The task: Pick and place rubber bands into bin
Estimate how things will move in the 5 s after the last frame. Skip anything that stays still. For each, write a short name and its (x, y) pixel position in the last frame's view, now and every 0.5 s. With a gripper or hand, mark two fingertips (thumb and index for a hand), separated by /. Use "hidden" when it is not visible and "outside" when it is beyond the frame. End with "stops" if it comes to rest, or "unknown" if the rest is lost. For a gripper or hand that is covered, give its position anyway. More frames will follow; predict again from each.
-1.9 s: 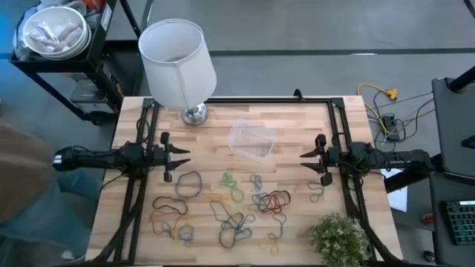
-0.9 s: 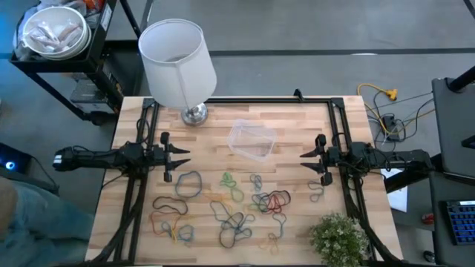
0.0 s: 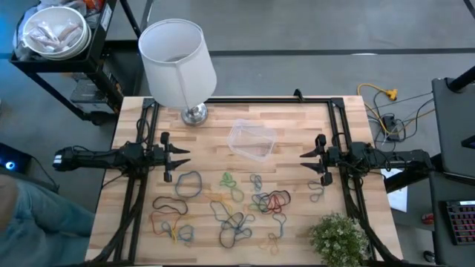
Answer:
thick blue rubber band: (189, 185) (189, 185) (189, 185) (189, 185) (189, 185) (189, 185) (189, 185) (189, 185) (190, 184) (194, 183) (227, 161)
hand on the left: outside outside outside outside outside outside outside (59, 177)/(66, 175) (15, 182)/(21, 178) outside outside
robot's left gripper: (191, 154)/(191, 160) (191, 154)/(191, 160) (188, 147)/(189, 154) (187, 146)/(188, 152) (191, 147)/(192, 154) (195, 155)/(195, 161) (196, 157)/(196, 163) (198, 166)/(198, 172) (198, 172)/(198, 173) (209, 165)/(209, 165) (237, 148)/(237, 148)
robot's right gripper: (300, 164)/(299, 158) (302, 162)/(301, 155) (304, 159)/(302, 154) (309, 156)/(307, 150) (296, 165)/(294, 158) (271, 178)/(271, 171) (264, 182)/(263, 175) (269, 181)/(268, 175) (271, 181)/(270, 175) (270, 182)/(270, 175) (272, 185)/(271, 178)

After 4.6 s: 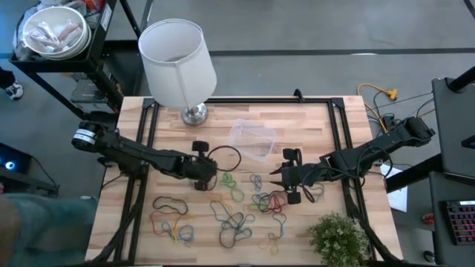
thick blue rubber band: (200, 180) (234, 156) (247, 147) (249, 145) (252, 143) stops
black rubber band: (275, 201) (275, 201) (275, 201) (275, 201) (275, 201) (275, 201) (275, 201) (275, 201) (275, 201) (275, 199) (268, 187)
robot's left gripper: (215, 163)/(215, 163) (240, 141)/(240, 141) (252, 133)/(252, 133) (254, 127)/(254, 127) (249, 125)/(250, 131) (247, 130)/(247, 137) (228, 159)/(227, 167) (204, 182)/(202, 191) (198, 187)/(196, 196) stops
robot's right gripper: (270, 182)/(270, 175) (272, 186)/(272, 180) (272, 187)/(272, 181) (273, 187)/(272, 181) (273, 187)/(272, 181) (273, 187)/(272, 181) (273, 198)/(272, 192) (272, 196)/(272, 192) (269, 194)/(268, 190) (270, 190)/(270, 189) (267, 181)/(267, 181)

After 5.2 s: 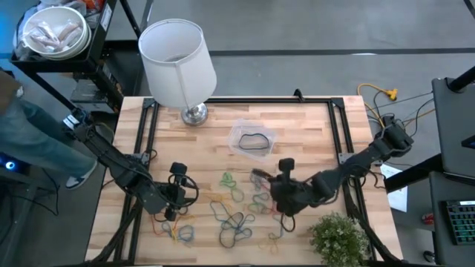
black rubber band: (265, 181) (264, 162) (251, 138) (252, 138) (252, 140) (253, 144) stops
black rubber band: (170, 205) (170, 205) hidden hidden hidden hidden hidden hidden hidden hidden (225, 164)
robot's left gripper: (199, 189)/(197, 198) (199, 190)/(198, 199) (202, 193)/(200, 202) (202, 194)/(200, 202) (202, 194)/(200, 202) (187, 191)/(186, 199) (181, 194)/(181, 202) (178, 195)/(178, 201) (180, 191)/(180, 191) (204, 172)/(204, 172) (238, 150)/(238, 150)
robot's right gripper: (268, 180)/(268, 180) (262, 156)/(262, 156) (253, 127)/(253, 127) (254, 128)/(254, 128) (254, 131)/(255, 127) (249, 150)/(250, 141) (251, 182)/(249, 174) (260, 206)/(257, 199) (264, 212)/(262, 207) stops

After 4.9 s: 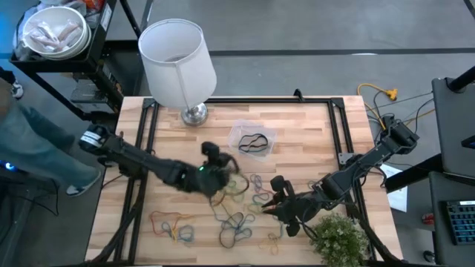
black rubber band: (223, 166) (234, 156) (246, 146) (253, 140) stops
robot's left gripper: (231, 155)/(231, 155) (248, 131)/(248, 131) (252, 131)/(252, 131) (251, 128)/(251, 133) (250, 131)/(250, 138) (221, 166)/(219, 173) (201, 188)/(198, 196) (202, 193)/(199, 200) stops
robot's right gripper: (263, 211)/(262, 207) (264, 210)/(263, 207) (265, 210)/(263, 207) (265, 210)/(264, 207) (265, 209)/(265, 206) (260, 220)/(258, 217) (241, 221)/(239, 218) (236, 220)/(233, 214) stops

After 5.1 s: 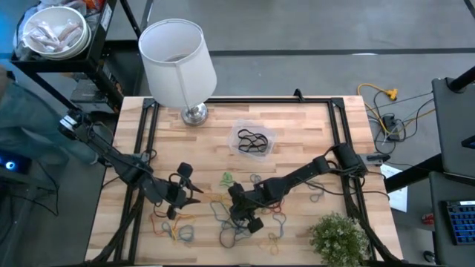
black rubber band: (231, 230) (232, 229) (232, 223) (234, 199) (237, 172) (238, 148) (243, 142) (246, 138) stops
robot's left gripper: (203, 193)/(201, 201) (203, 193)/(201, 201) (203, 193)/(201, 201) (203, 193)/(201, 201) (203, 193)/(201, 201) (203, 193)/(201, 201) (203, 193)/(201, 201) (203, 193)/(201, 201) (204, 196)/(201, 203) (200, 197)/(198, 204) (192, 207)/(190, 214)
robot's right gripper: (235, 216)/(234, 214) (235, 212)/(235, 212) (231, 204)/(231, 204) (233, 191)/(233, 191) (235, 148)/(235, 148) (244, 125)/(244, 125) (252, 130)/(252, 129) (252, 137)/(255, 131) (255, 167)/(254, 158) (269, 200)/(267, 192) (270, 208)/(268, 201)

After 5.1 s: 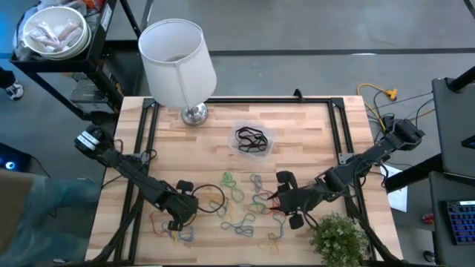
yellow rubber band: (180, 226) (180, 226) (180, 226) (180, 226) (186, 219) (201, 204) (215, 181) (237, 154) (247, 136) (252, 138) (255, 139)
robot's left gripper: (191, 208)/(190, 215) (190, 213)/(188, 219) (187, 213)/(186, 220) (182, 217)/(181, 220) (180, 209)/(180, 209) (203, 196)/(203, 197) (216, 170)/(216, 170) (241, 142)/(241, 142) (248, 125)/(248, 125) (249, 128)/(249, 129) (241, 128)/(242, 134)

